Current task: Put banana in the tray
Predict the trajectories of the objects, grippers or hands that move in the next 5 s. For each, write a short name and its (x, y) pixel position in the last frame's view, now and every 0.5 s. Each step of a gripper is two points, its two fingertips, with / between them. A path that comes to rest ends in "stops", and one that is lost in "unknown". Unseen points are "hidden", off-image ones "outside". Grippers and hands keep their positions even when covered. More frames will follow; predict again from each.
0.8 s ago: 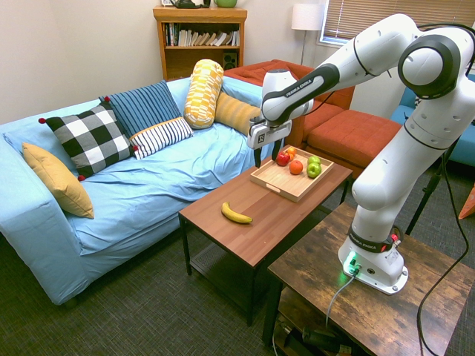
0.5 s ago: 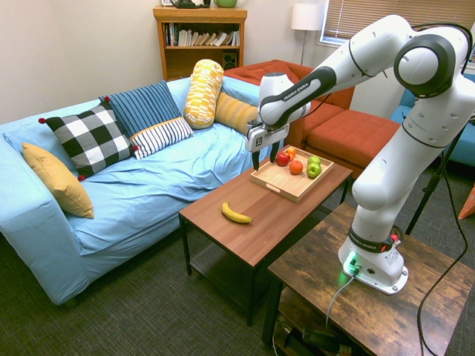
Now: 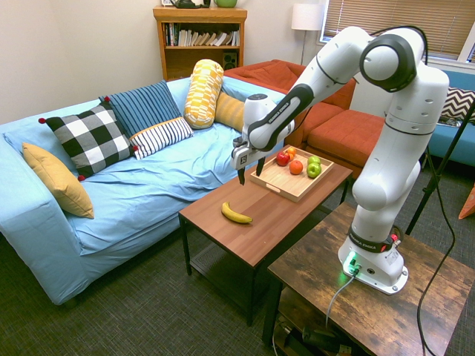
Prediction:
yellow banana: (235, 215) (235, 215) (235, 215) (235, 215) (236, 216) (240, 200) (260, 179) (285, 159) (288, 167) (288, 176) (286, 181)
robot gripper: (243, 185)/(258, 176) (228, 203)/(244, 194) (225, 216)/(239, 207) (225, 220)/(238, 212) (227, 220)/(236, 214) (231, 203)/(238, 198) (251, 181)/(257, 176) (276, 161)/(282, 157) (279, 169)/(285, 165) (279, 178)/(285, 174) (279, 182)/(285, 178)

